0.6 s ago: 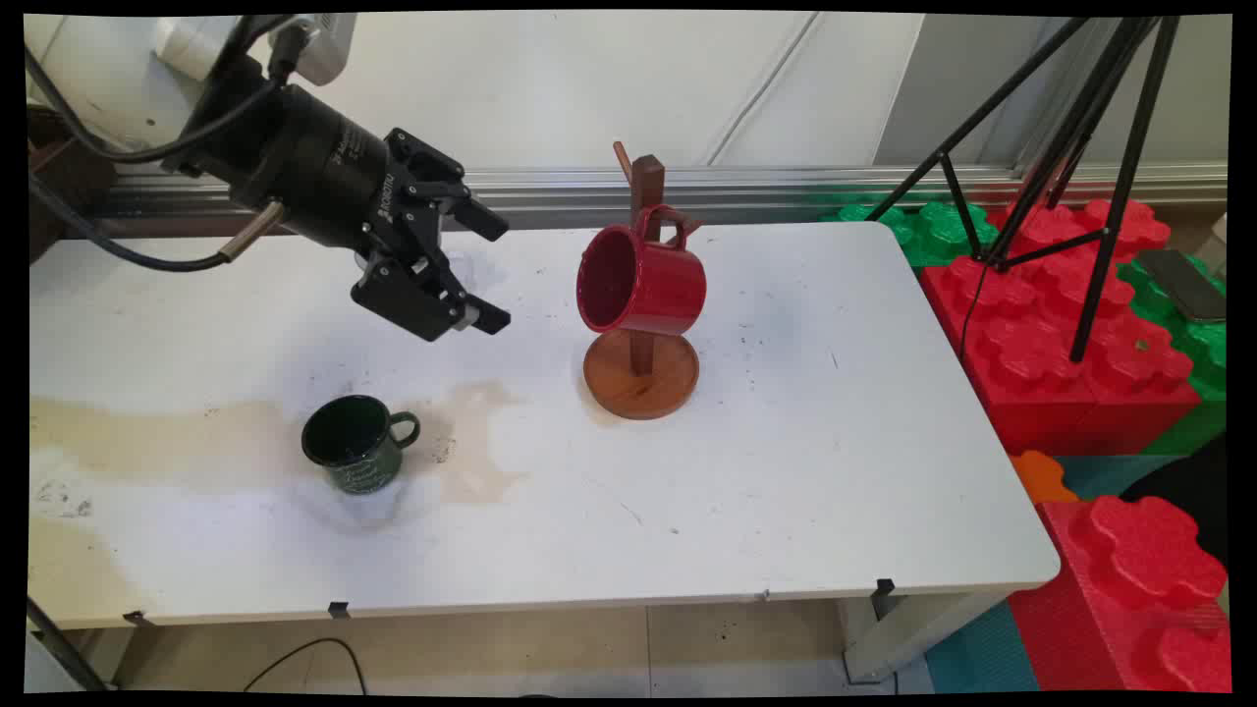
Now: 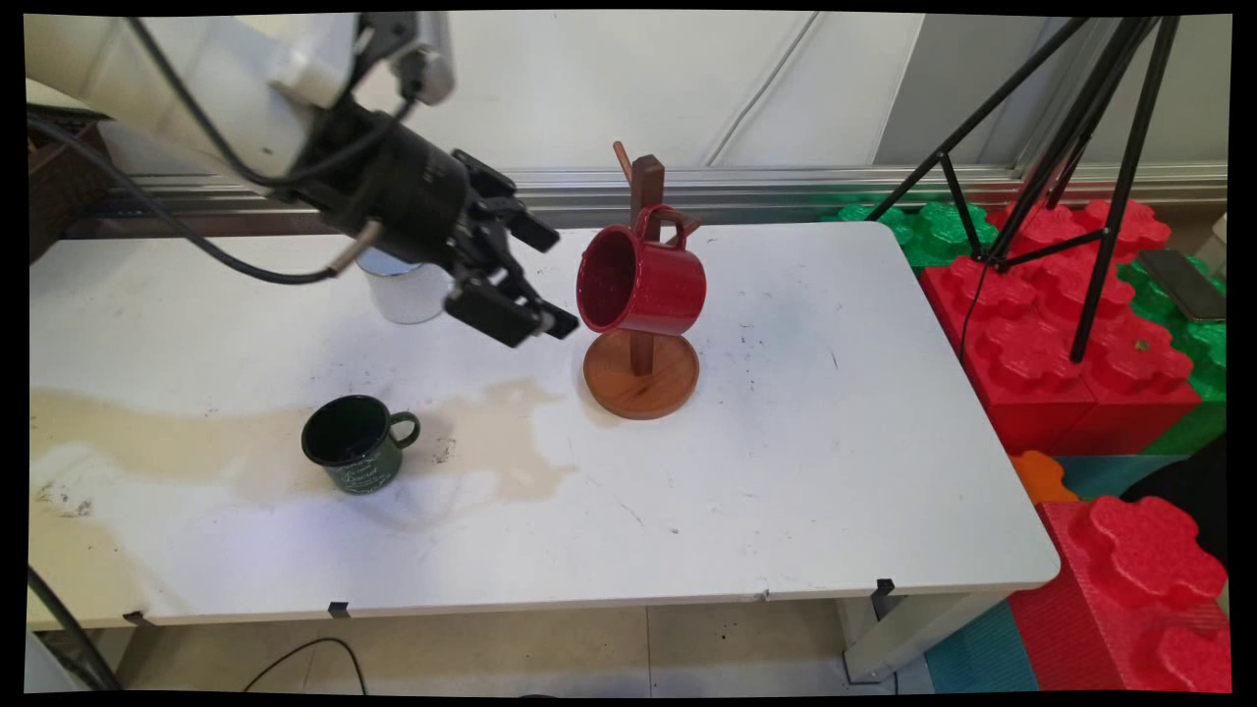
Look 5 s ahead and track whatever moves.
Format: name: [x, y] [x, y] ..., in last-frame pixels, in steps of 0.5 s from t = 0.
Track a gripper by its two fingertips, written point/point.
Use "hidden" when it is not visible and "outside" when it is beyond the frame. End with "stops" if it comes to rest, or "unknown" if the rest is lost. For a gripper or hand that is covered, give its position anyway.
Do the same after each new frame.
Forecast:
red mug: [642, 277] [642, 277] [642, 277] [643, 277] [646, 275] [654, 271] [664, 280] [644, 311] [562, 306] [475, 275] [452, 275]
black robot gripper: [573, 328]/[554, 242] [619, 340]/[591, 260] [664, 352]/[627, 278] [676, 339]/[639, 290] [668, 321]/[657, 308] [673, 319]/[664, 308] [678, 334]/[669, 322] [648, 370]/[641, 357] [556, 363]/[552, 350] [465, 329]/[464, 316] [440, 322]/[441, 311]

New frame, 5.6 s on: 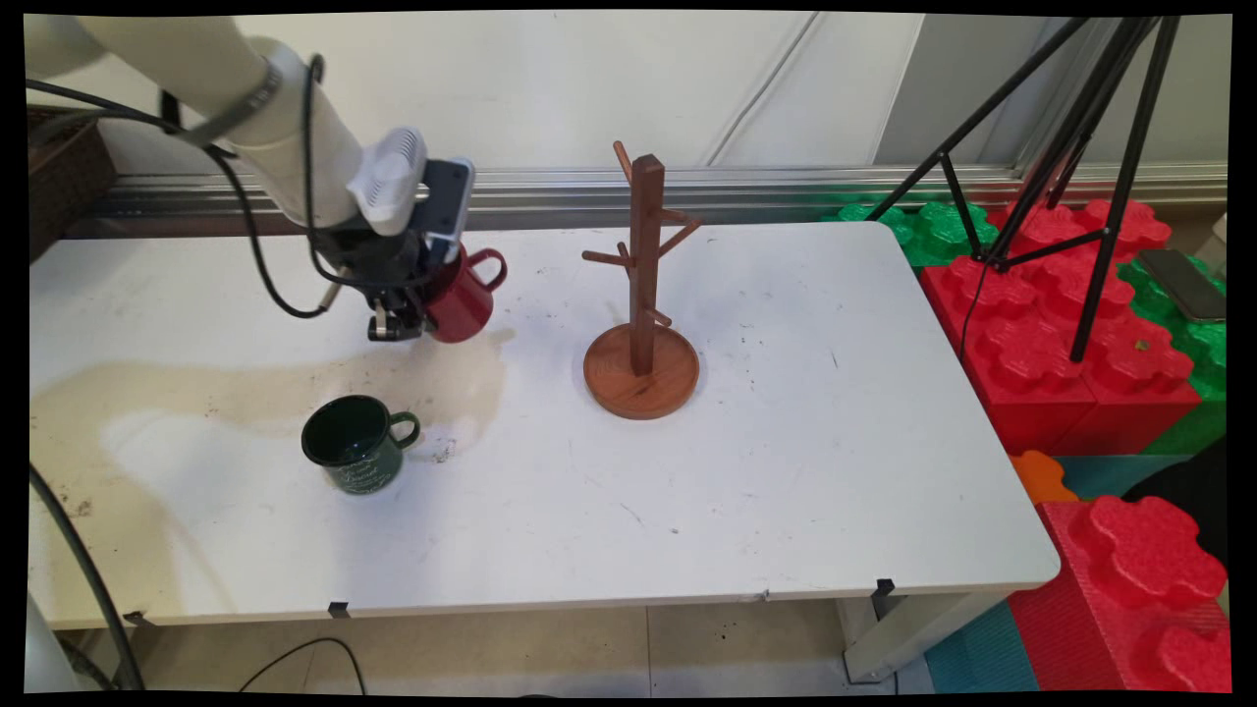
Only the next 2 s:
red mug: [448, 293] [454, 317] [454, 326] [453, 332] [452, 337]
black robot gripper: [434, 328]/[436, 318] [440, 346]/[444, 337] [440, 357]/[444, 348] [432, 371]/[450, 344] [423, 385]/[457, 339]

